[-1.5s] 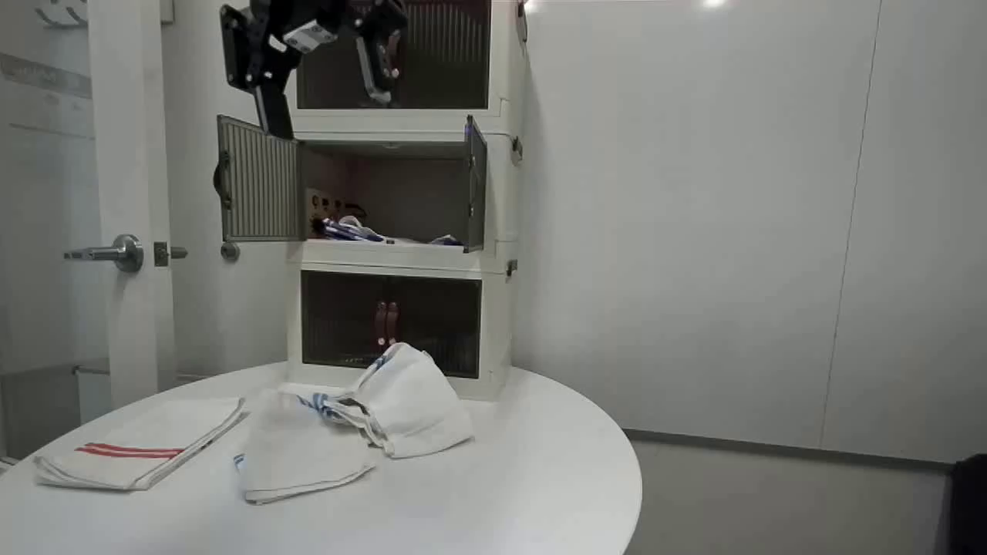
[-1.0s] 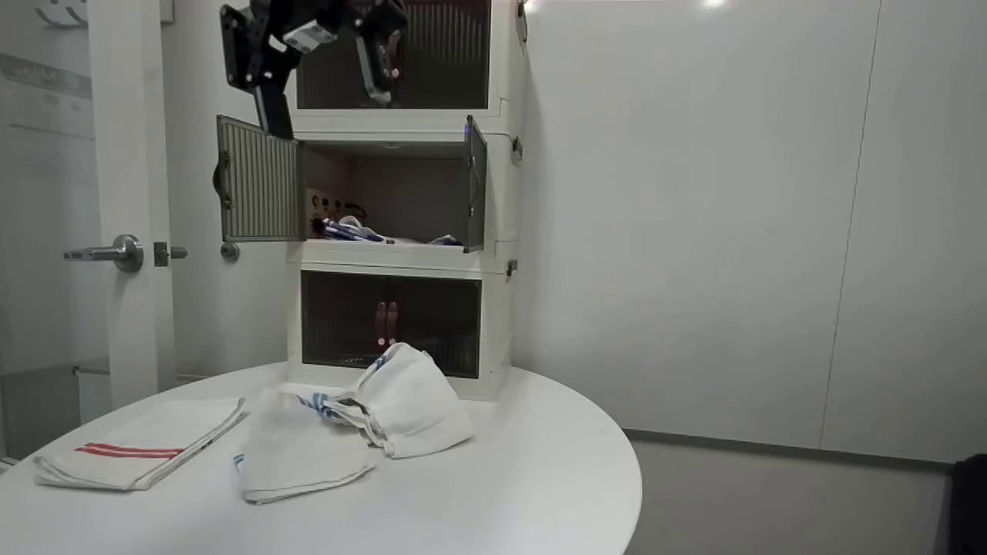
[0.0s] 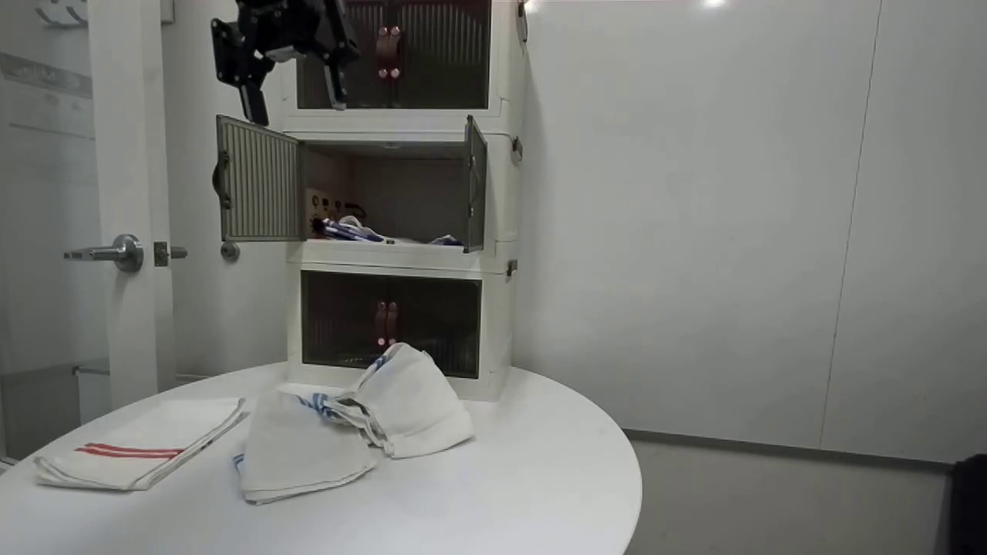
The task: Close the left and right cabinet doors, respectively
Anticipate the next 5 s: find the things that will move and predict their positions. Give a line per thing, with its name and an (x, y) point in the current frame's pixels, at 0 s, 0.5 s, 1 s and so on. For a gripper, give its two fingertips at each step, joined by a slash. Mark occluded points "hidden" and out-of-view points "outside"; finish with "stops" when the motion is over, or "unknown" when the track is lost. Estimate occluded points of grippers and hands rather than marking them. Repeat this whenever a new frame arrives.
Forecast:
ribbed translucent cabinet door: (259, 185) (259, 185) (259, 185) (259, 185) (259, 185) (264, 185) (276, 186) (319, 189) (341, 190) stops
gripper: (339, 108)/(267, 125) (324, 108)/(263, 123) (294, 102)/(238, 112) (269, 90)/(214, 96) (252, 118)/(200, 121) (261, 134)/(217, 137) (308, 127)/(269, 141) (365, 117)/(331, 144) (369, 119)/(334, 143) (354, 117)/(316, 128) (355, 142)/(317, 150)

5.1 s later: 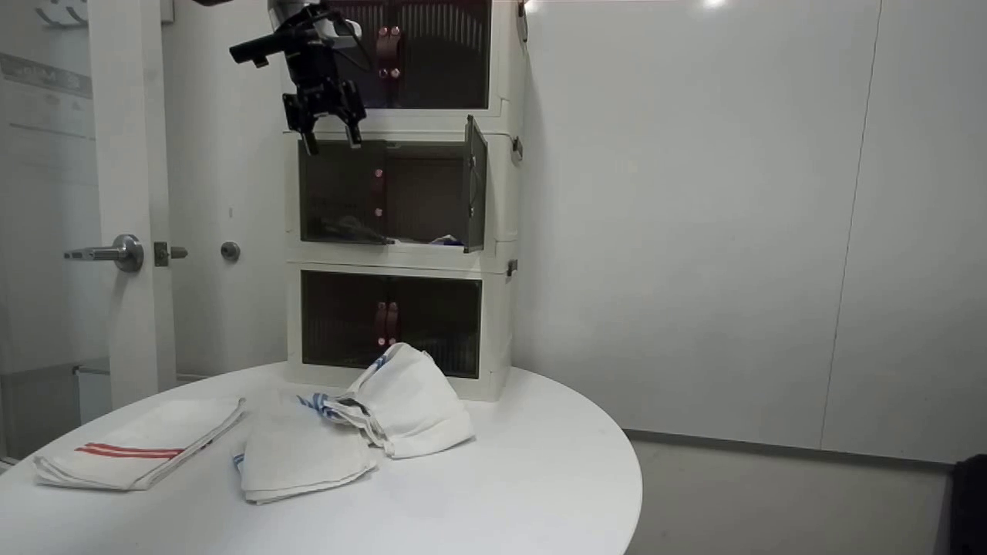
gripper: (356, 149)/(318, 155) (363, 163)/(325, 166) (378, 171)/(340, 174) (379, 173)/(341, 177) (382, 170)/(341, 175) (393, 144)/(344, 152) (417, 86)/(359, 99) outside/(437, 14) (596, 57)/(520, 68) (602, 94)/(535, 105) (582, 113)/(523, 126)

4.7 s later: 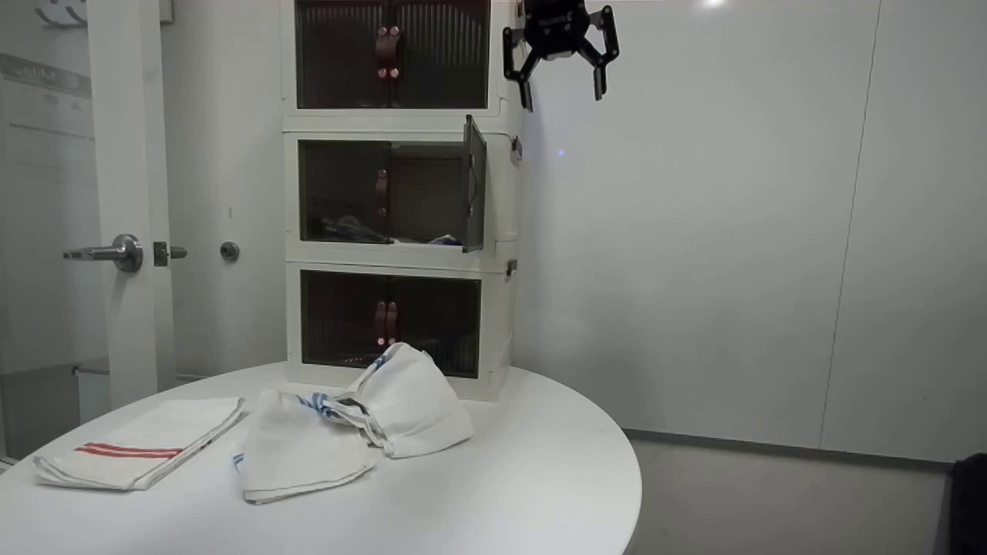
ribbed translucent cabinet door: (475, 188) (469, 188) (462, 188) (449, 189) (438, 190) stops
gripper: (598, 100)/(535, 113) (567, 124)/(510, 135) (531, 137)/(478, 145) (501, 143)/(450, 148) (463, 147)/(412, 147) (451, 145)/(400, 143) (456, 161)/(407, 160) (453, 161)/(406, 162) (453, 156)/(408, 158) stops

